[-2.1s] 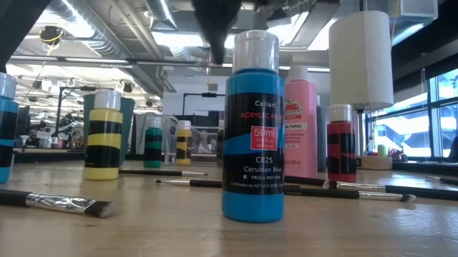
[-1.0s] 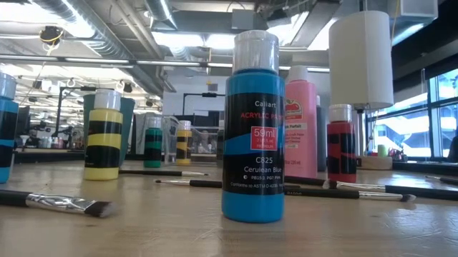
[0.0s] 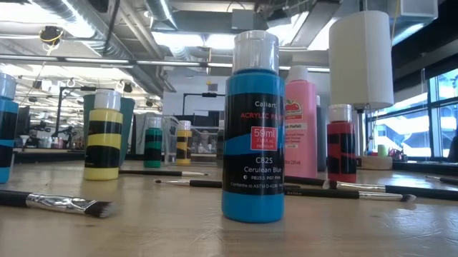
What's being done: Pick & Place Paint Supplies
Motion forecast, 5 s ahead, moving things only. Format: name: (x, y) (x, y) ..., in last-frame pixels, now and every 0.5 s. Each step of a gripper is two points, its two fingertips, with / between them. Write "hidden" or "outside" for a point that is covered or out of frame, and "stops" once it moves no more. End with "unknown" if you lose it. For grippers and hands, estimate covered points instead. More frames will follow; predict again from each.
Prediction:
thin black paintbrush: hidden (118, 32) (117, 50) (117, 74) (117, 91) (116, 97) hidden hidden hidden hidden hidden
robot's left gripper: outside outside (122, 8)/(122, 8) (124, 30)/(124, 30) (125, 55)/(125, 55) (125, 62)/(125, 62) (125, 65)/(125, 64) (124, 64)/(125, 61) (124, 63)/(126, 59) (124, 23)/(119, 10) (122, 18)/outside
robot's right gripper: outside outside outside outside outside outside outside outside outside outside (290, 32)/(314, 38)

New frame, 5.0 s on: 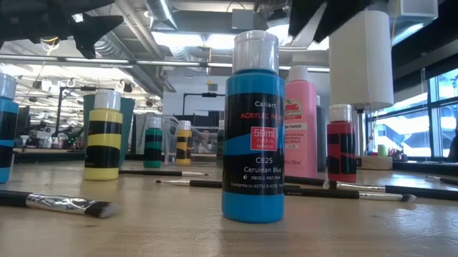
pink paint bottle: (298, 124) (298, 124) (298, 124) (298, 124) (299, 124) (300, 124) (286, 96) (272, 68) (258, 40) hidden hidden
robot's right gripper: (290, 32)/(314, 38) (279, 66)/(303, 67) (287, 68)/(312, 69) (285, 69)/(309, 69) (287, 77)/(310, 76) (292, 77)/(306, 77) (297, 80)/(307, 79) (281, 22)/(291, 26) (257, 3)/(266, 8) (257, 29)/(266, 32) (260, 57)/(269, 59)

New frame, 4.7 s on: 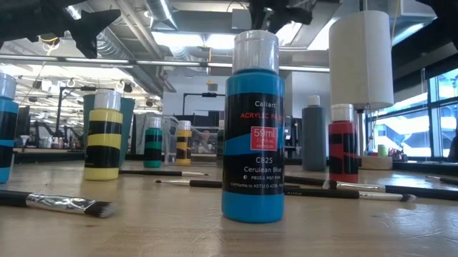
robot's right gripper: (254, 40)/(263, 43) (262, 69)/(271, 69) (256, 81)/(265, 82) (255, 93)/(263, 94) (258, 104)/(266, 104) (254, 104)/(264, 105) (254, 104)/(263, 105) (251, 104)/(264, 106) (243, 100)/(261, 104) (238, 71)/(256, 77) (270, 48)/(291, 57)

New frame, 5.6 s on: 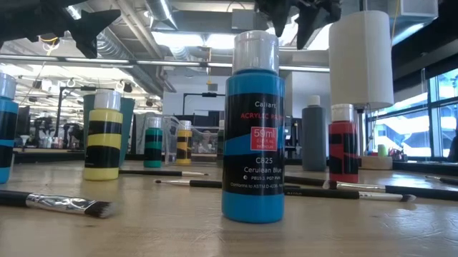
robot's right gripper: (278, 34)/(299, 45) (357, 24)/(382, 31) (443, 85)/outside (410, 135)/(444, 137) (421, 164)/(457, 165) (414, 163)/(450, 165) (416, 164)/(452, 165) (418, 173)/(456, 175) (425, 176)/(457, 177) (433, 176)/(452, 177) (438, 177)/(444, 177)

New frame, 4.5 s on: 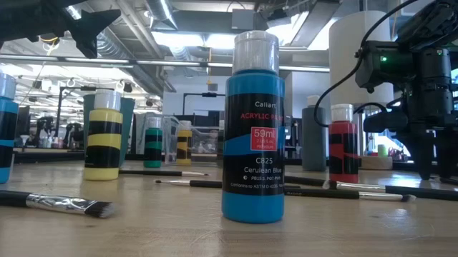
black paintbrush: (449, 181) (445, 180) (444, 179) (444, 179) (444, 178) (420, 133) hidden hidden hidden (225, 16) (213, 11)
robot's left gripper: (119, 11)/outside (119, 11)/outside (119, 11)/outside (119, 11)/outside (119, 11)/outside (119, 11)/outside (119, 11)/outside (120, 10)/outside (121, 10)/outside outside outside
robot's right gripper: (433, 176)/(452, 177) (438, 177)/(444, 177) (441, 177)/(441, 177) (441, 177)/(441, 177) (440, 168)/(440, 168) (414, 131)/(414, 131) (345, 51)/(345, 51) outside outside outside outside

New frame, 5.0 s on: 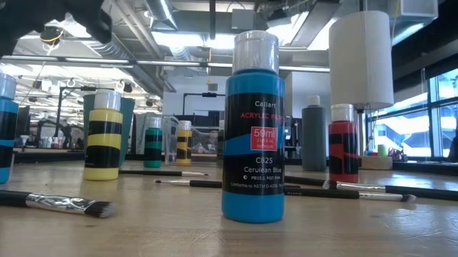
black paintbrush: (213, 11) (214, 10) (220, 12) (221, 15) (222, 17) (223, 19) (224, 21) (224, 24) (224, 29) hidden (131, 44)
robot's left gripper: outside outside outside outside outside outside outside outside outside (200, 3)/(200, 3) (143, 24)/(143, 24)

